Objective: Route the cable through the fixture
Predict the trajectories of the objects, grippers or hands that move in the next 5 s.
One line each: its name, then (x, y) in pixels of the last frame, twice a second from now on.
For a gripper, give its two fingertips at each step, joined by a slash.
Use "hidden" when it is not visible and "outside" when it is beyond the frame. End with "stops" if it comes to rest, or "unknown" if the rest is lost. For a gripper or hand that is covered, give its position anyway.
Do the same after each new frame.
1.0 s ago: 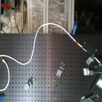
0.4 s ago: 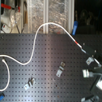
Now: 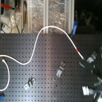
white cable with red mark: (36, 43) (36, 45) (37, 46) (37, 46) (36, 45) (36, 45) (36, 44) (36, 44) (35, 42) (35, 41) (35, 41)
robot gripper: (99, 78)/(100, 77) (97, 89)/(98, 87) (93, 95)/(95, 93) (86, 98)/(88, 96) (85, 96)/(86, 95) (81, 96)/(83, 94) (78, 94)/(80, 93) (80, 91)/(81, 89) (82, 83)/(83, 81) (86, 75)/(87, 73) (86, 72)/(87, 70)

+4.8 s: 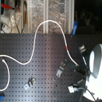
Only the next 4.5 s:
white cable with red mark: (35, 41) (35, 41) (34, 40) (35, 41) (35, 41) (35, 40) (35, 40) (34, 39) (34, 39) (33, 38)
robot gripper: (87, 72)/(88, 70) (86, 73)/(87, 71) (85, 70)/(87, 69) (92, 68)/(93, 67) (95, 66)/(97, 65) (93, 65)/(95, 63) (91, 64)/(92, 63) (88, 61)/(90, 60) (87, 59)/(89, 58) (85, 54)/(87, 52)

